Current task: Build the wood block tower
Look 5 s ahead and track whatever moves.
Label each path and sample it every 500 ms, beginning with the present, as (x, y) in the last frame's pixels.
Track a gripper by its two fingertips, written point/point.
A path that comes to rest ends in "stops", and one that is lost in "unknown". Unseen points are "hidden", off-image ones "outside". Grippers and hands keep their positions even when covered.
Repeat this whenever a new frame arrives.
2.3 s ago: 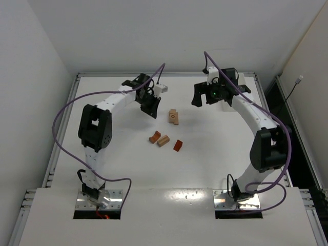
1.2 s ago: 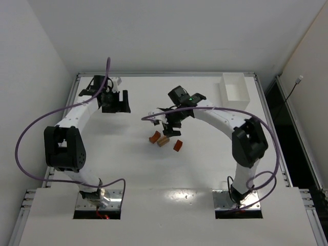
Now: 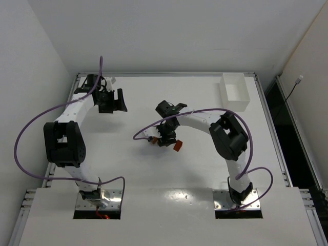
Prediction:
light wood rectangular block: hidden (162, 117) (170, 108) (175, 104) (174, 109) (174, 111) stops
robot's left gripper: (115, 112)/(127, 110) (116, 113)/(127, 111) (112, 110)/(126, 108) (111, 110)/(125, 108) (111, 111)/(125, 108) (112, 110)/(125, 107) (112, 111)/(126, 108) (113, 111)/(127, 109) (114, 112)/(127, 109) (121, 114)/(135, 116) (142, 134)/(152, 141)
robot's right gripper: (166, 145)/(162, 138) (164, 139)/(163, 136) (173, 103)/(176, 101) (173, 105)/(176, 105) (172, 111)/(175, 111) (173, 113)/(176, 113) (172, 113)/(176, 114) (171, 112)/(175, 112) (168, 114)/(178, 114) (168, 110)/(182, 107) (209, 87)/(226, 84)

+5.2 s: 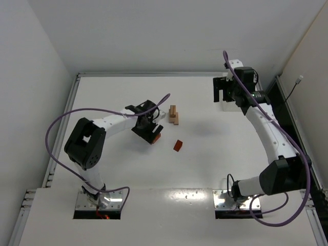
red-brown arch block: (155, 137) (155, 137) (155, 137) (155, 138) (160, 128) (163, 117) (153, 102) (152, 103) (152, 104) (153, 105) (179, 104)
robot's left gripper: (142, 137)/(152, 144) (150, 135)/(158, 141) (152, 138)/(157, 143) (153, 141)/(156, 143) (153, 135)/(156, 136) (161, 123)/(161, 122) (150, 106)/(150, 105) (149, 108)/(148, 106) (148, 108)/(148, 107) (148, 107)/(148, 106) (139, 116)/(141, 110)
robot's right gripper: (215, 94)/(231, 92) (220, 95)/(237, 94) (221, 95)/(238, 95) (223, 95)/(239, 95) (214, 100)/(227, 99) (190, 107)/(196, 109) (166, 108)/(171, 109) (157, 105)/(162, 107) (150, 101)/(154, 102) (150, 101)/(151, 102) (180, 93)/(183, 92)

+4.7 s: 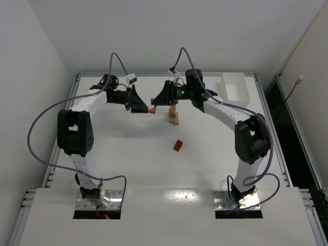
red-brown arch block: (153, 106) (196, 102) (206, 115) (203, 119) (202, 121) (201, 121) (201, 121) (201, 121) (201, 121) (199, 116) (183, 100)
robot's left gripper: (148, 111)/(147, 108) (128, 108)/(137, 105) (102, 98)/(118, 96) (98, 104)/(115, 101) (99, 105)/(115, 102) (102, 107)/(118, 104) (104, 109)/(120, 106) stops
robot's right gripper: (153, 104)/(155, 104) (196, 99)/(200, 98) (204, 115)/(208, 113) (200, 116)/(204, 115) (196, 118)/(204, 116) (203, 114)/(212, 113) (200, 126)/(209, 128) (196, 120)/(205, 122) (197, 122)/(203, 122) (197, 117)/(200, 117) (181, 99)/(184, 100)

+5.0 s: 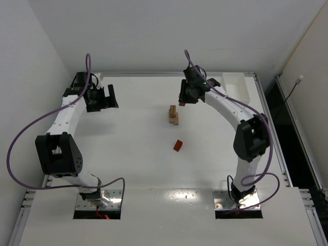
red-brown arch block: (182, 100) (179, 103) (175, 106) (172, 108) stops
robot's left gripper: (103, 110)/(119, 107) (104, 111)/(119, 107) (104, 110)/(120, 107) (105, 110)/(120, 107) (105, 110)/(121, 107) (105, 111)/(121, 107) (106, 113)/(121, 109) (141, 135)/(154, 144) (164, 142)/(174, 151) (175, 133)/(185, 141) (175, 139)/(183, 146)
robot's right gripper: (180, 101)/(184, 101) (173, 109)/(176, 110) (172, 109)/(175, 109) (171, 109)/(175, 110) (171, 110)/(175, 110) (170, 109)/(176, 109) (166, 110)/(180, 107) (218, 117)/(235, 114) (244, 123)/(262, 126) (244, 127)/(262, 131) (244, 127)/(262, 131)

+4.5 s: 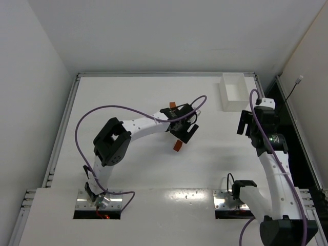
red-brown triangular block: (178, 146) (178, 146) (178, 146) (178, 146) (178, 146) (180, 147) (187, 126) (183, 111) (182, 104) (180, 101) (179, 99)
robot's left gripper: (175, 133)/(185, 141) (175, 139)/(183, 146) (178, 145)/(182, 148) (177, 146)/(182, 150) (175, 144)/(183, 151) (180, 146)/(183, 149) (190, 125)/(191, 125) (183, 110)/(182, 109) (182, 103)/(181, 102) (181, 101)/(180, 100) (180, 99)/(179, 98)
robot's right gripper: (244, 127)/(262, 131) (244, 127)/(262, 131) (246, 128)/(263, 132) (245, 127)/(263, 131) (243, 129)/(261, 132) (241, 128)/(258, 132) (214, 126)/(225, 125) (200, 113)/(205, 112) (188, 105)/(190, 101) (184, 109)/(186, 105) (180, 105)/(182, 102)

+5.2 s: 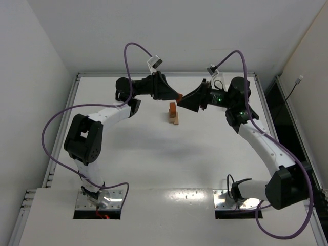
red-brown triangular block: (179, 99) (179, 99) (178, 98) hidden hidden hidden (197, 114) (197, 115) (196, 115) stops
robot's left gripper: (180, 99)/(179, 99) (180, 99)/(178, 99) (181, 99)/(178, 97) (160, 92)/(162, 89) (123, 94)/(136, 90) (113, 98)/(126, 94) stops
robot's right gripper: (178, 104)/(180, 100) (176, 105)/(177, 104) (176, 105)/(176, 104) (183, 107)/(185, 106) (201, 113)/(205, 113) (194, 115)/(197, 115) (193, 116)/(198, 117) (194, 116)/(201, 116) (190, 110)/(197, 111) (191, 112)/(197, 112) (192, 115)/(196, 115)

